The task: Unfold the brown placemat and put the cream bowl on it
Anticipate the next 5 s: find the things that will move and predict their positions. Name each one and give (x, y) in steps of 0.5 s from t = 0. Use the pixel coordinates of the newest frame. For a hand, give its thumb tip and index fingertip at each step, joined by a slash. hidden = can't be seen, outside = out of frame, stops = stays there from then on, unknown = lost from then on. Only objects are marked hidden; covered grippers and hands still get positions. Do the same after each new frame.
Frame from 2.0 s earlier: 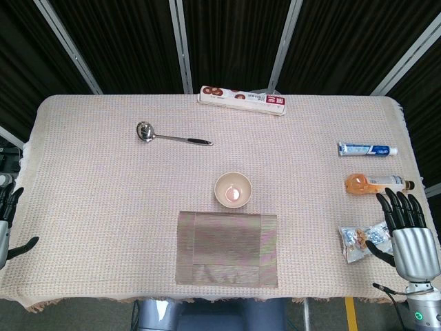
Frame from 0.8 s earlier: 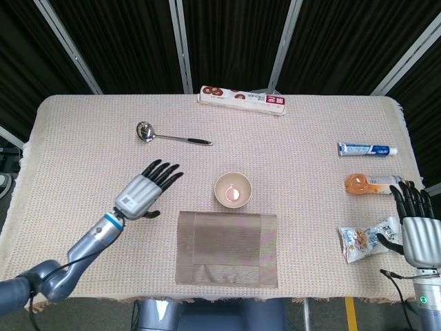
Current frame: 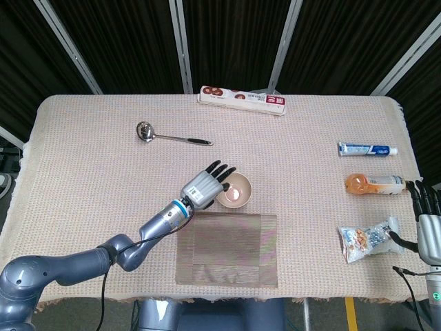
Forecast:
cream bowl: (233, 190) (233, 190) (218, 175) (144, 161) (92, 163) (100, 169) stops
left robot hand: (213, 202)/(227, 188) (217, 201)/(228, 190) (201, 187)/(211, 174) (131, 176)/(135, 170) (83, 181)/(84, 177) (105, 193)/(110, 149) (152, 250)/(176, 217) (165, 278)/(186, 259) (174, 282)/(191, 268) stops
right robot hand: (390, 232)/(408, 182) (391, 233)/(408, 182) (390, 233)/(407, 183) (385, 235)/(401, 186) (381, 236)/(395, 187) (379, 237)/(392, 187) (381, 237)/(395, 188) stops

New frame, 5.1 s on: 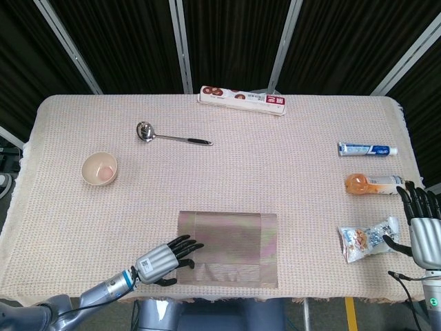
brown placemat: (227, 249) (228, 249) (228, 248) (228, 248) (227, 248) (227, 247) (227, 247) (227, 245) (224, 233) (221, 212) (212, 213)
left robot hand: (176, 281)/(193, 268) (179, 278)/(194, 267) (180, 274)/(193, 267) (179, 273)/(191, 268) (179, 269)/(185, 267) (181, 264)/(183, 265) (187, 251)/(190, 251) (198, 214)/(201, 213) (191, 174)/(194, 172) (161, 157)/(164, 154) (146, 159)/(149, 146)
right robot hand: (383, 236)/(398, 187) (383, 236)/(397, 188) (383, 236)/(396, 188) (383, 237)/(397, 188) (383, 237)/(396, 188) (382, 237)/(396, 188) (382, 237)/(395, 188) (382, 236)/(396, 187) (383, 236)/(396, 187) (381, 237)/(393, 188) (372, 239)/(380, 190)

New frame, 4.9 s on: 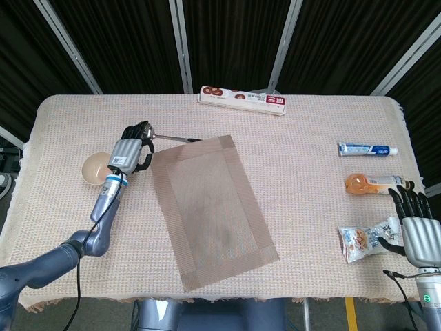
brown placemat: (212, 212) (212, 214) (212, 214) (212, 214) (212, 214) (211, 213) (209, 211) (208, 210) (212, 214) (232, 230) (260, 220)
left robot hand: (150, 155)/(153, 152) (132, 172)/(132, 123) (71, 214)/(61, 161) (68, 223)/(59, 172) (69, 223)/(61, 172) (69, 224)/(62, 173) (69, 224)/(62, 173) (70, 225)/(62, 174) stops
right robot hand: (378, 238)/(389, 189) (348, 244)/(343, 195) (294, 259)/(266, 224) (279, 270)/(247, 245) (278, 265)/(249, 239) (274, 261)/(246, 235) (269, 254)/(245, 232) (263, 248)/(249, 236) (270, 251)/(263, 244) (300, 265)/(291, 258) (320, 219)/(313, 212)

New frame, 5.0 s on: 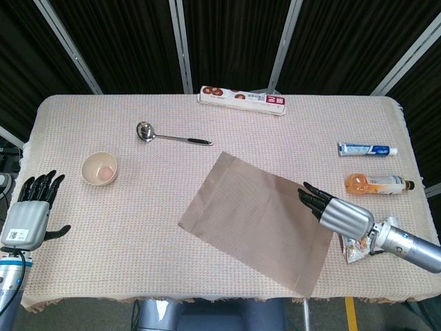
brown placemat: (260, 220) (259, 205) (259, 205) (258, 205) (259, 205) (260, 205) (263, 205) (264, 205) (265, 205) (263, 206) (250, 215)
left robot hand: (70, 226)/(64, 176) (69, 226)/(63, 176) (106, 222)/(117, 177) (148, 223)/(168, 192) (174, 228)/(196, 205) (184, 229)/(207, 206) (191, 230)/(215, 208) (194, 232)/(217, 213) (194, 234)/(212, 220) (197, 232)/(205, 226) (188, 243)/(191, 240)
right robot hand: (320, 219)/(313, 212) (307, 189)/(302, 185) (337, 185)/(327, 150) (349, 215)/(354, 168) (351, 232)/(364, 184) (351, 233)/(362, 184) stops

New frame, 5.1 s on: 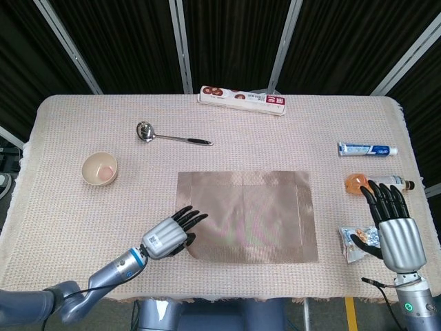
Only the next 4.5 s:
cream bowl: (100, 169) (100, 169) (100, 169) (100, 169) (100, 169) (101, 169) (105, 169) (135, 177) (189, 209) (214, 232)
brown placemat: (247, 217) (219, 233) (213, 234) stops
left robot hand: (185, 246)/(188, 244) (153, 266)/(157, 264) (145, 268)/(149, 265) (127, 261)/(151, 219) (105, 219)/(116, 179) (96, 195)/(101, 173) (98, 186)/(99, 182) (124, 194)/(126, 190) (172, 222)/(175, 219) (194, 241)/(198, 239)

